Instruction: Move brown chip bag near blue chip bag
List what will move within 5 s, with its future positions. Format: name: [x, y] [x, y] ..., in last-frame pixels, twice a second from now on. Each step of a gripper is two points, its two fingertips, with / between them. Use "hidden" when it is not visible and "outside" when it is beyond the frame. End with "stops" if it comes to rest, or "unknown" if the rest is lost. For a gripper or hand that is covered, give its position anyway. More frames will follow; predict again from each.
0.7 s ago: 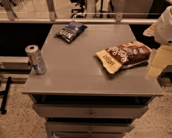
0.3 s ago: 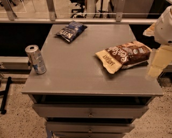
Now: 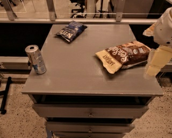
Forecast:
brown chip bag: [126, 56] [126, 56] [126, 56] [126, 56] [126, 56] [127, 54] [126, 50] [125, 44] [124, 37] [110, 23] [100, 23]
robot gripper: [147, 77]/[144, 34] [141, 75]/[141, 35] [136, 73]/[137, 37] [131, 70]/[134, 40] [124, 67]/[130, 46] [126, 57]/[129, 47] [126, 48]/[128, 42] [126, 41]/[127, 35] [125, 33]/[126, 28] [114, 17]/[114, 12] [104, 16]/[103, 12]

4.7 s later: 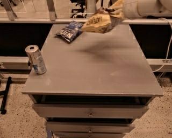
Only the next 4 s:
brown chip bag: [105, 20] [98, 24] [90, 28] [85, 31] stops
robot gripper: [110, 13]/[109, 9] [101, 18]/[100, 14] [92, 22]/[91, 18] [87, 25]/[85, 22] [87, 27]/[84, 23] [92, 34]/[86, 18] [99, 34]/[94, 16] [107, 31]/[104, 15] [115, 27]/[113, 14]

